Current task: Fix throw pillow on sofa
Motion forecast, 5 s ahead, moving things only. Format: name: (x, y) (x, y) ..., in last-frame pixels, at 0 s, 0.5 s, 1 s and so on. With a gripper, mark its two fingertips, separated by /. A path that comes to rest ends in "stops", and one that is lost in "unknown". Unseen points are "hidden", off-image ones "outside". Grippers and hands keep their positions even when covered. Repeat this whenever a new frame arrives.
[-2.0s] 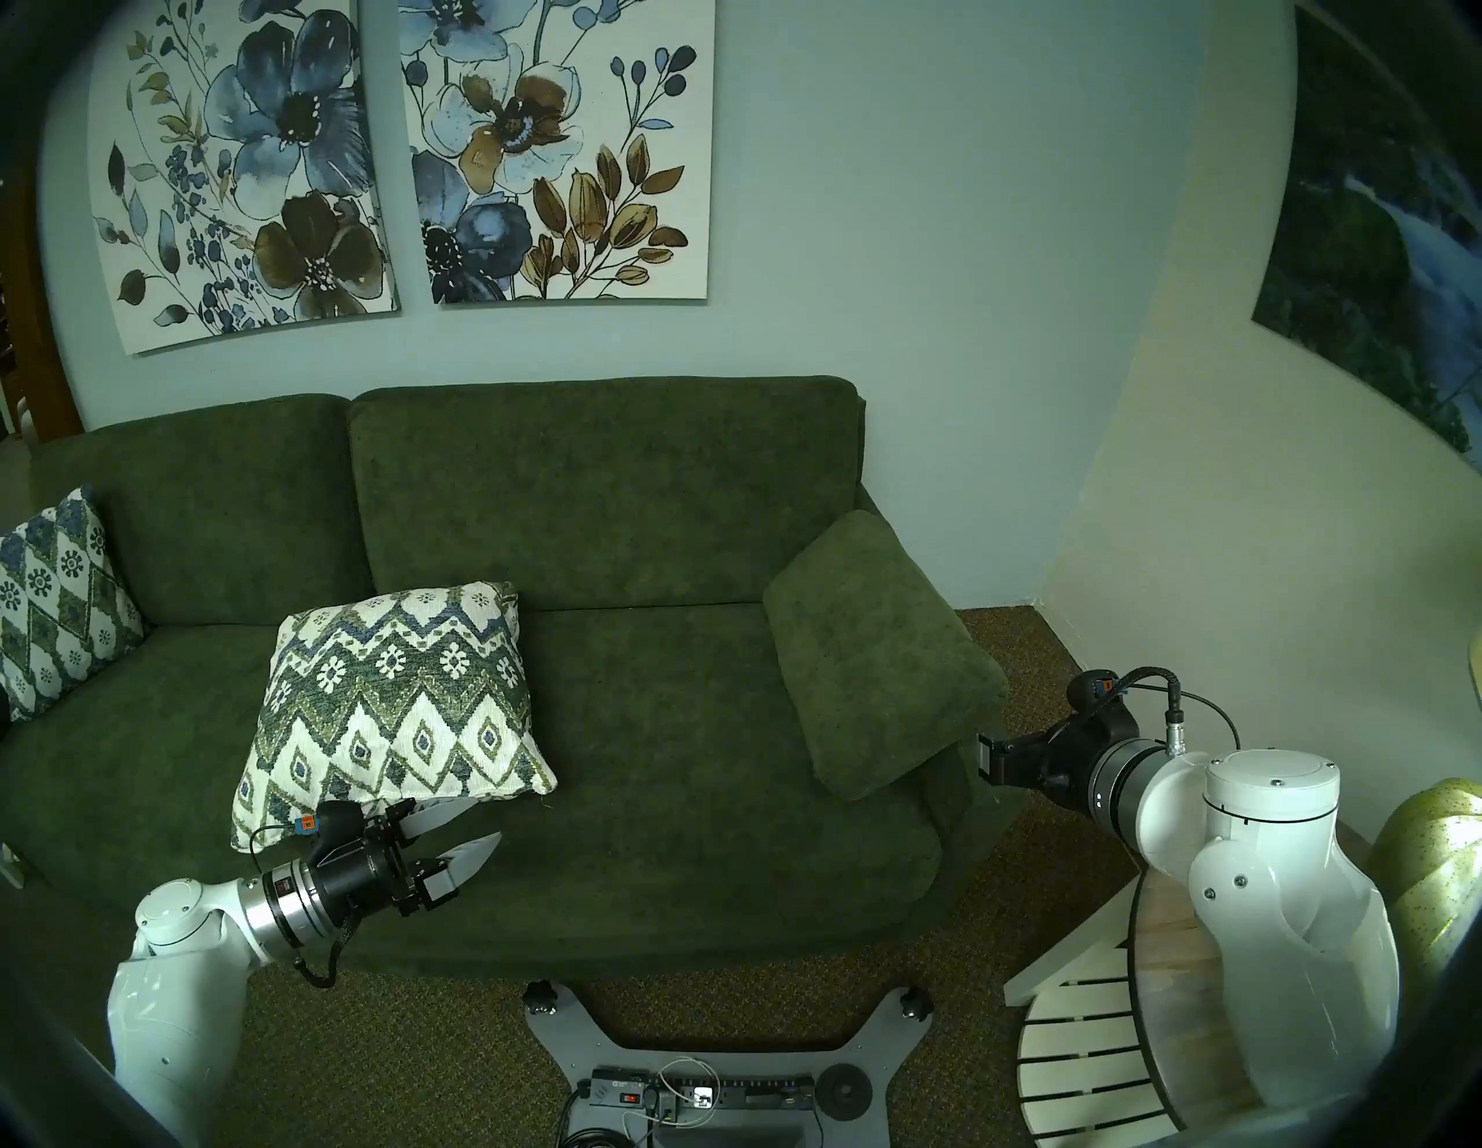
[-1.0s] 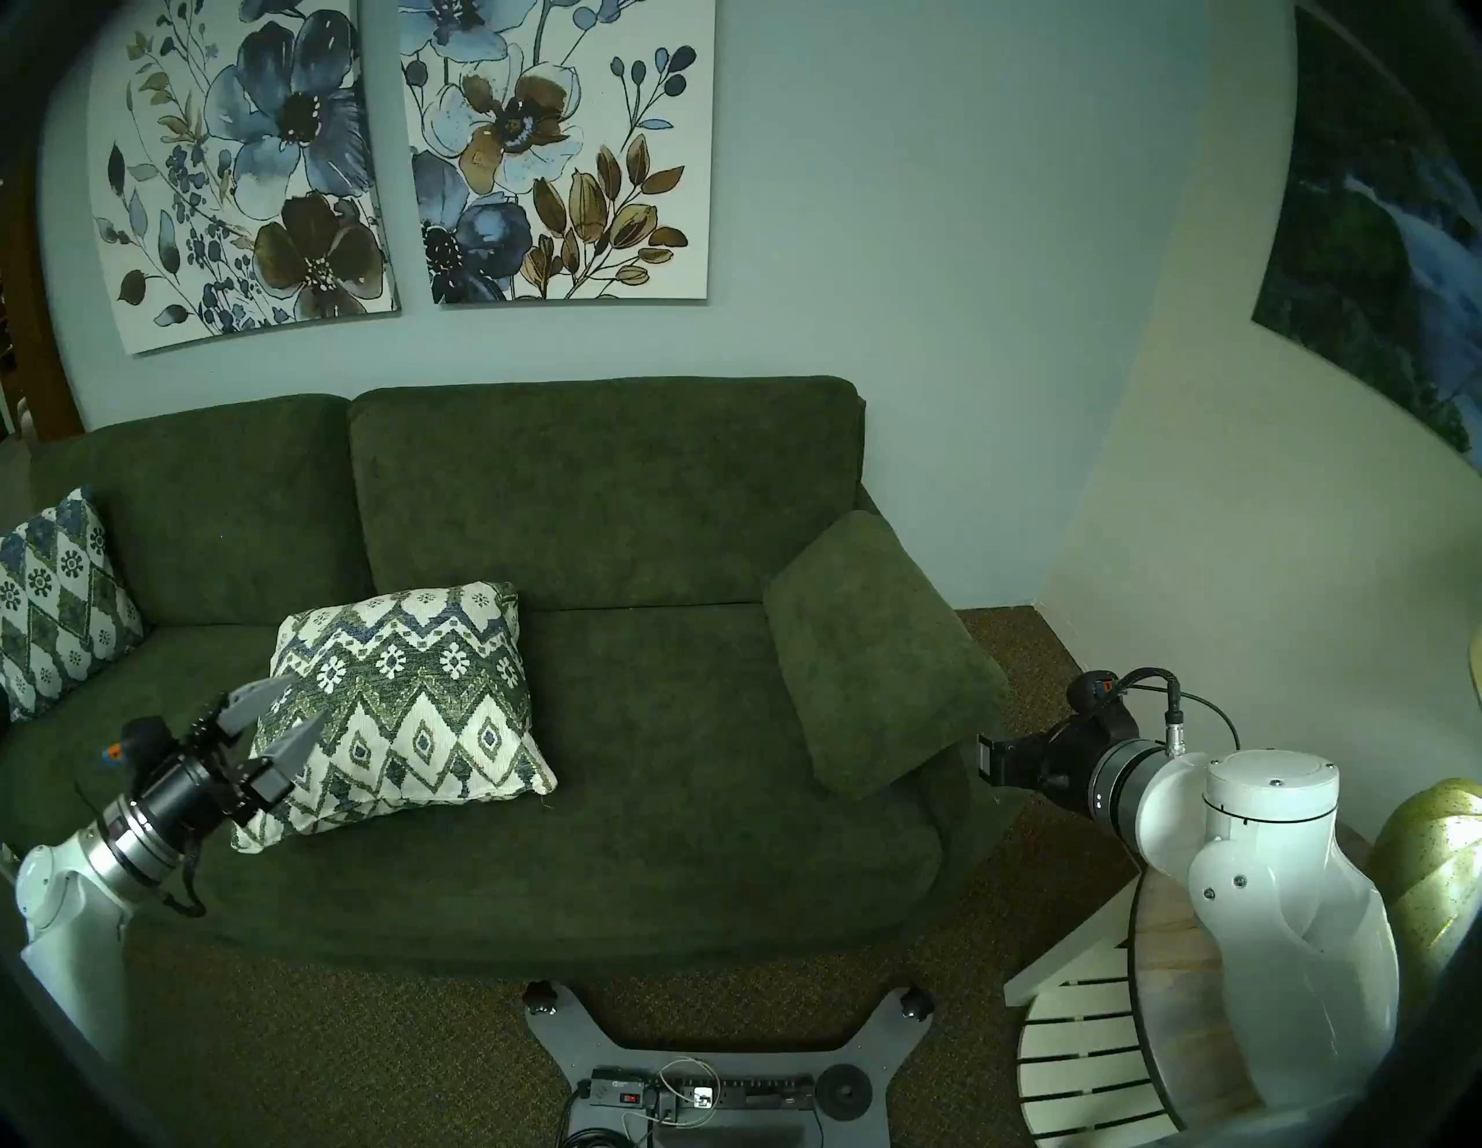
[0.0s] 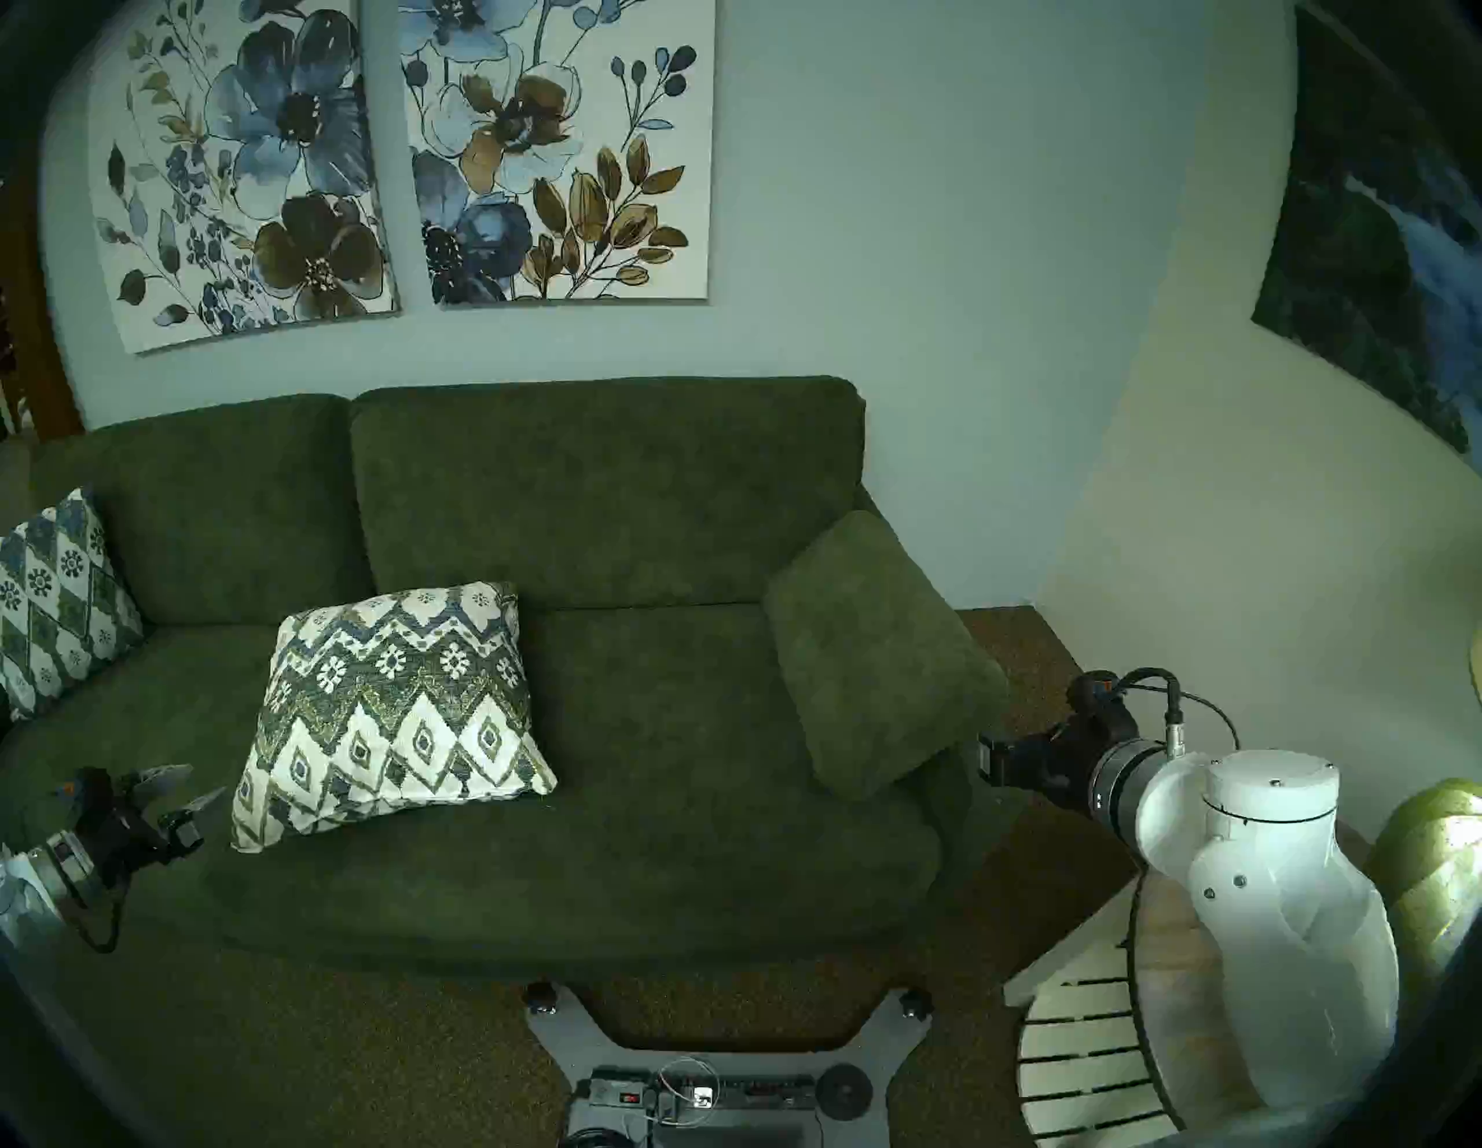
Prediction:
green and white patterned throw pillow: (391, 708) (391, 708) (391, 708) (391, 712) (391, 717) (388, 717) (401, 710) (430, 685) (478, 649) (535, 627) (597, 640)
robot's left gripper: (155, 785)/(188, 808) (185, 778)/(228, 798) (198, 797)/(243, 814) (208, 779)/(255, 793) (240, 820)/(288, 830) (257, 841)/(298, 846) (283, 817)/(285, 818) (303, 716)/(305, 716) (387, 633)/(388, 634) (531, 665)/(531, 667) (624, 728)/(624, 730)

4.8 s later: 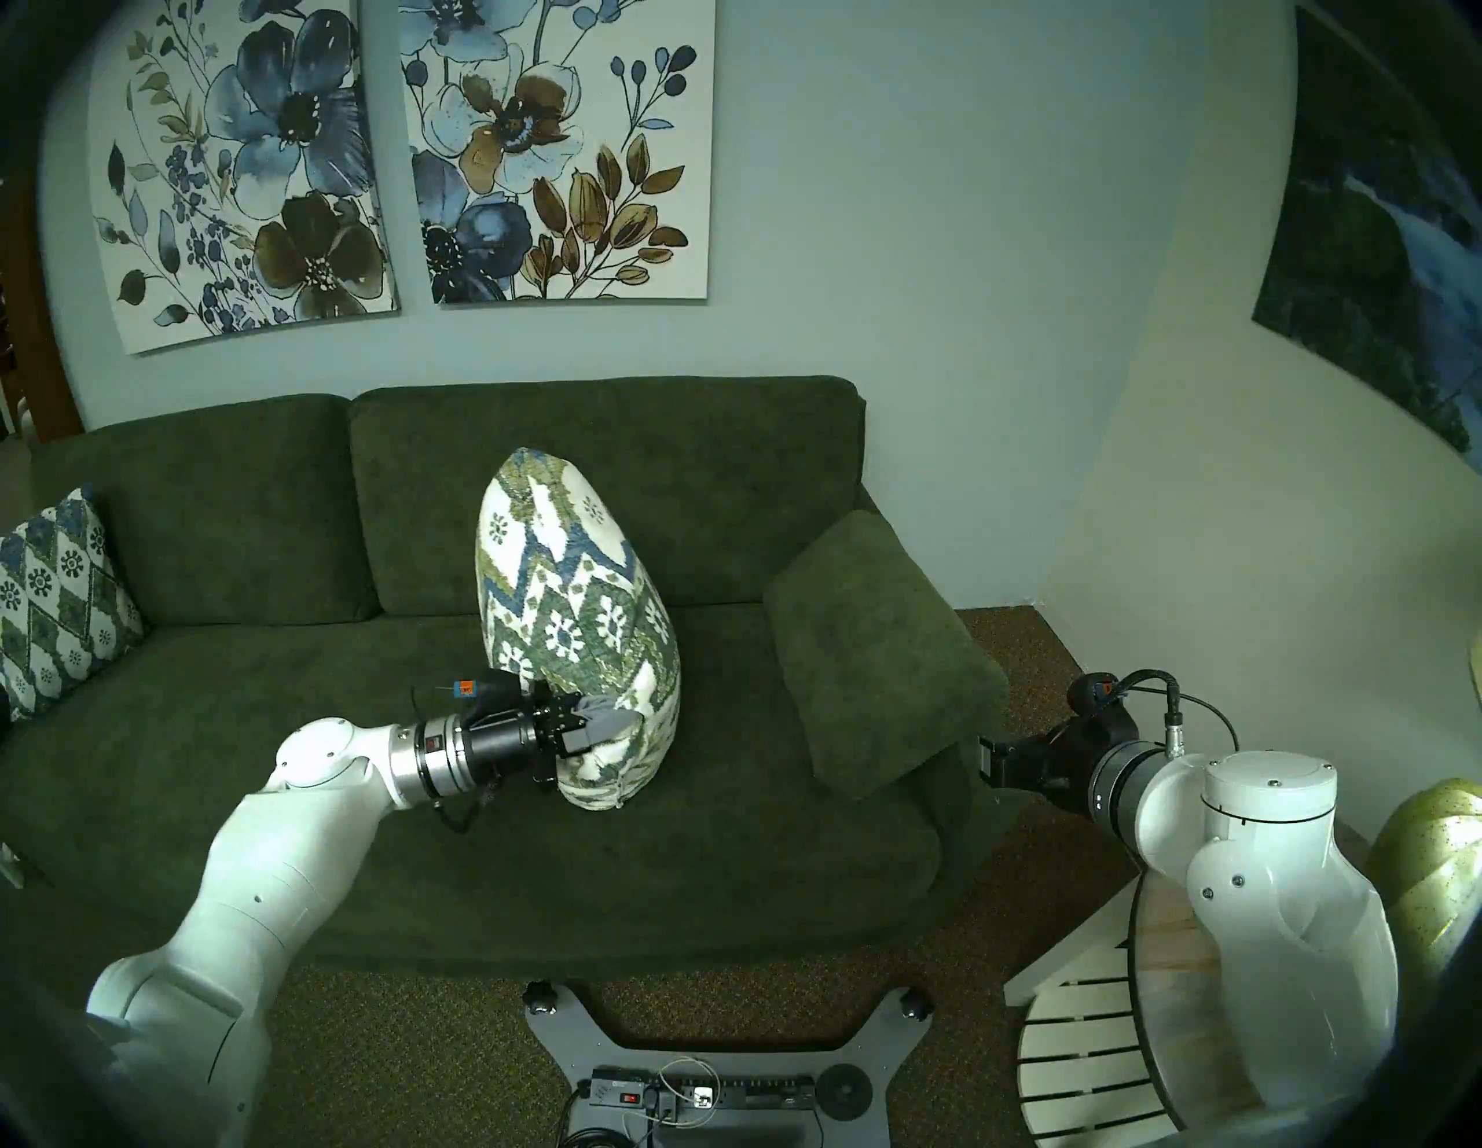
green and white patterned throw pillow: (577, 627) (628, 660) (655, 675) (677, 672) (692, 670) (700, 671) (715, 671) (744, 671) (766, 671) stops
robot's left gripper: (599, 711)/(600, 713) (636, 716)/(637, 718) (652, 677)/(653, 679) (707, 659)/(709, 661) (755, 663)/(757, 664) (754, 642)/(801, 664) (770, 633)/(814, 652) (764, 594)/(810, 611) (636, 628)/(675, 652) (492, 685)/(525, 722) (455, 712)/(487, 760)

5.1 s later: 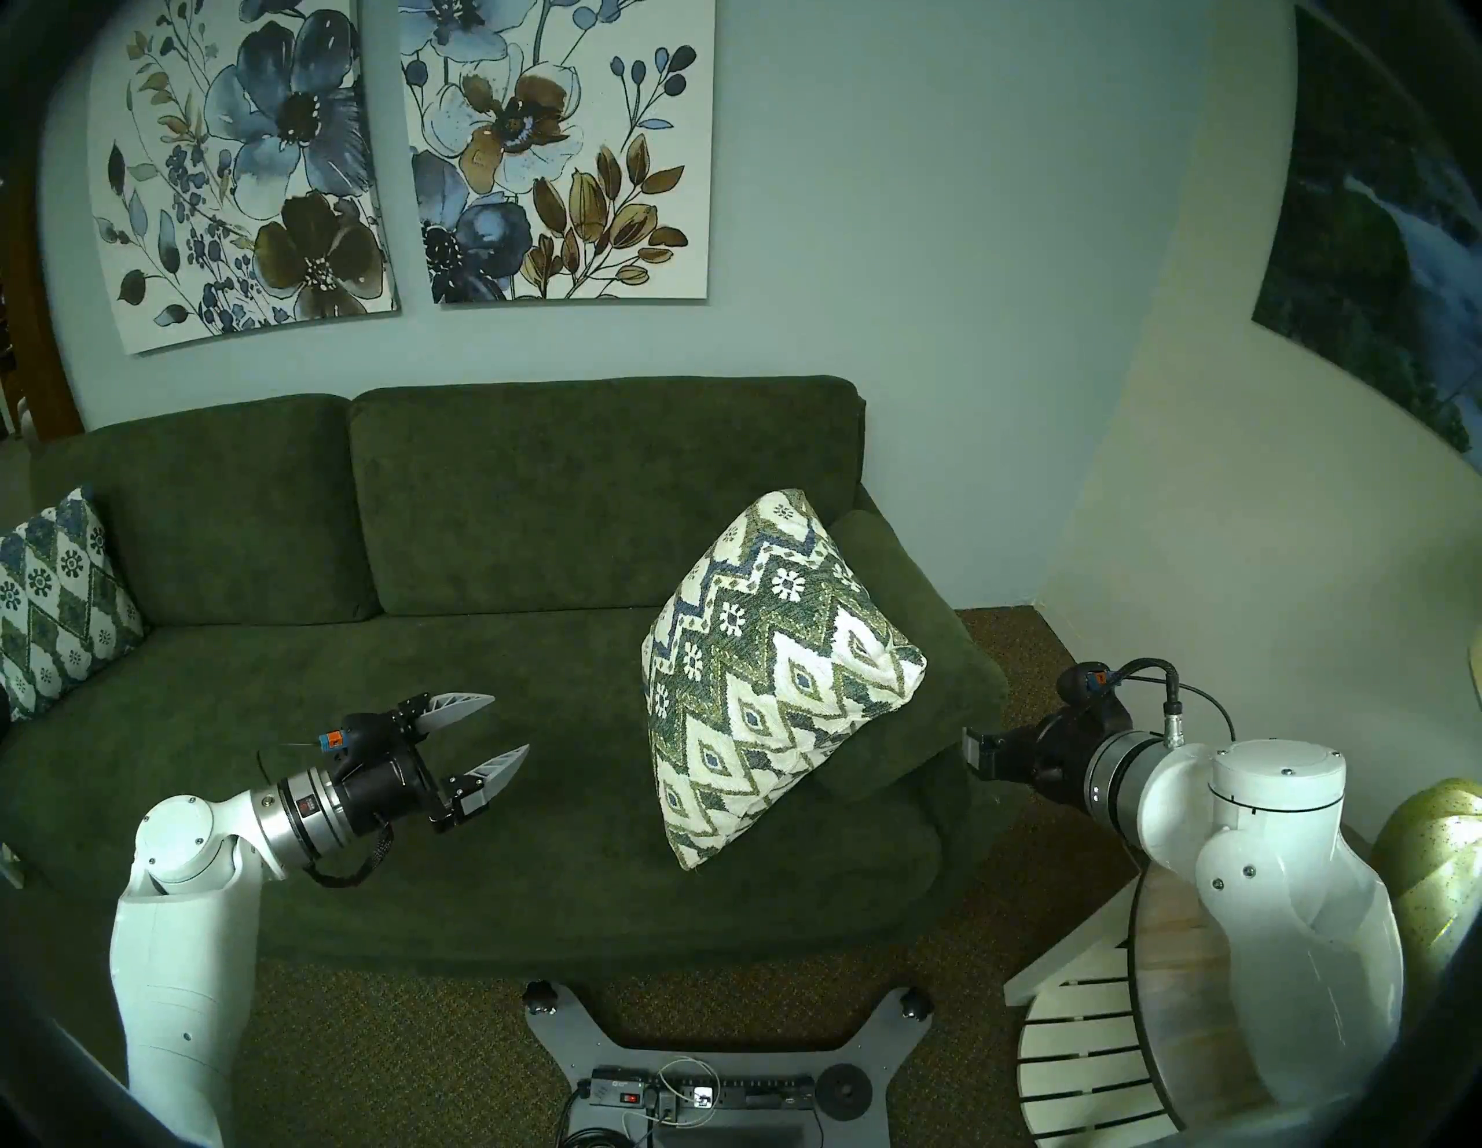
robot's right gripper: (1066, 737)/(992, 744) (996, 691)/(929, 701) (956, 674)/(892, 684) (949, 642)/(885, 648) (922, 663)/(862, 667) (885, 688)/(864, 691) (882, 673)/(877, 673) (868, 653)/(863, 654) (862, 621)/(857, 621) (846, 672)/(842, 673) (890, 639)/(868, 643)

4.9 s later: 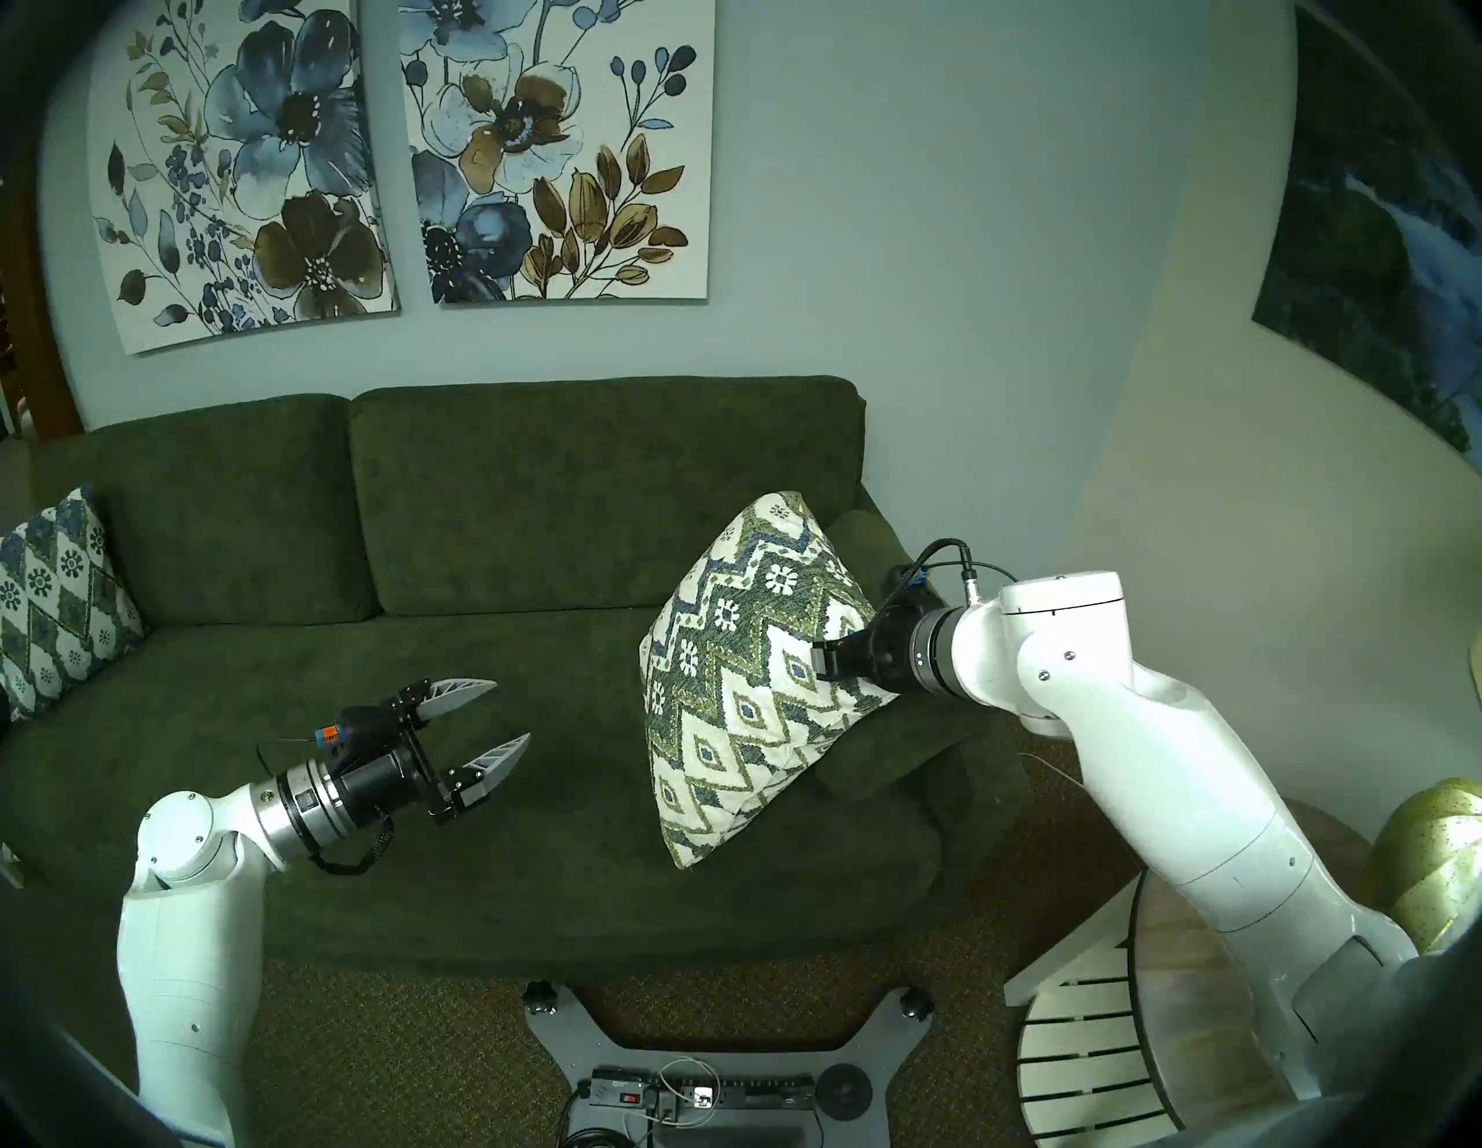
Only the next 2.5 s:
robot's right gripper: (869, 653)/(864, 653) (937, 622)/(870, 638) (934, 700)/(867, 737) (1002, 764)/(937, 809) (1033, 759)/(965, 801) (1038, 727)/(965, 763)

